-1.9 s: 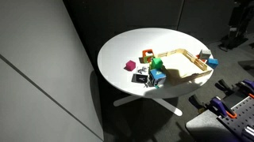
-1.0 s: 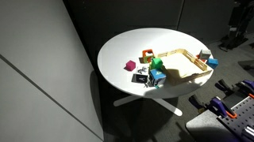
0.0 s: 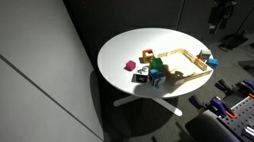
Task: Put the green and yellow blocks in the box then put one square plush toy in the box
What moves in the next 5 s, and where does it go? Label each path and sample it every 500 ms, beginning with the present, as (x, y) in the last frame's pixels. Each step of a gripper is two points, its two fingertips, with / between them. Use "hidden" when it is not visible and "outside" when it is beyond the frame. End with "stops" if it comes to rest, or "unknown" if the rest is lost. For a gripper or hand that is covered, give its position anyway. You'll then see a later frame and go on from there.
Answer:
robot gripper: (212, 34)/(222, 29) (193, 35)/(203, 30) (176, 37)/(186, 31) (175, 39)/(185, 33) (174, 41)/(183, 35) (168, 47)/(178, 40) (163, 53)/(173, 46) (160, 58)/(168, 51) (155, 60)/(164, 54) (152, 62)/(161, 55) (150, 62)/(160, 57)

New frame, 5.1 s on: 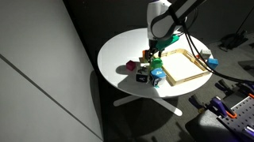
green block: (157, 63) (158, 63) (160, 63) (160, 64) (161, 65) (163, 65) (166, 60) (172, 56) (172, 59) (172, 62) (172, 63)
robot gripper: (150, 62)/(160, 57) (149, 64)/(160, 58) (152, 64)/(162, 58) (154, 64)/(163, 59) (157, 62)/(162, 60) (159, 61)/(162, 60) (162, 56)/(165, 54) (168, 53)/(171, 51) (167, 54)/(173, 51) (165, 56)/(175, 51) (162, 58)/(172, 52)

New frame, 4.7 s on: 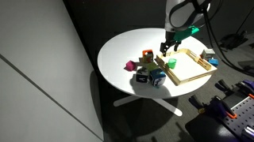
yellow block: (152, 67) (152, 67) (152, 67) (152, 67) (152, 67) (152, 67) (151, 66) (159, 64) (168, 61) (176, 59) (177, 65)
robot gripper: (164, 56)/(175, 51) (159, 59)/(170, 54) (154, 62)/(164, 57) (150, 65)/(160, 59) (148, 66)/(157, 61) (147, 67)/(155, 62) (147, 65)/(153, 61) (154, 63)/(160, 59) (163, 61)/(169, 57) (171, 59)/(177, 54) (171, 60)/(179, 55)

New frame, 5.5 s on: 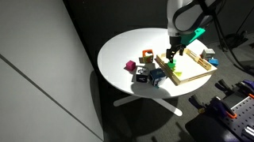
blue patterned plush cube: (158, 77) (158, 77) (158, 77) (158, 77) (159, 77) (160, 75) (160, 72) (165, 63) (175, 56) (182, 60) (188, 63)
robot gripper: (171, 62)/(181, 55) (165, 66)/(175, 59) (159, 71)/(169, 63) (155, 75)/(165, 67) (154, 76)/(164, 69) (156, 74)/(164, 69) (158, 71)/(165, 66) (164, 62)/(169, 57) (176, 54)/(182, 50) (188, 54)/(193, 51) (184, 53)/(195, 47)

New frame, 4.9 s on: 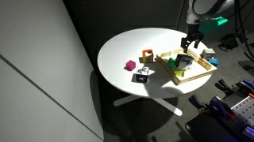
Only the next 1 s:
blue patterned plush cube: (184, 62) (199, 66) (201, 65)

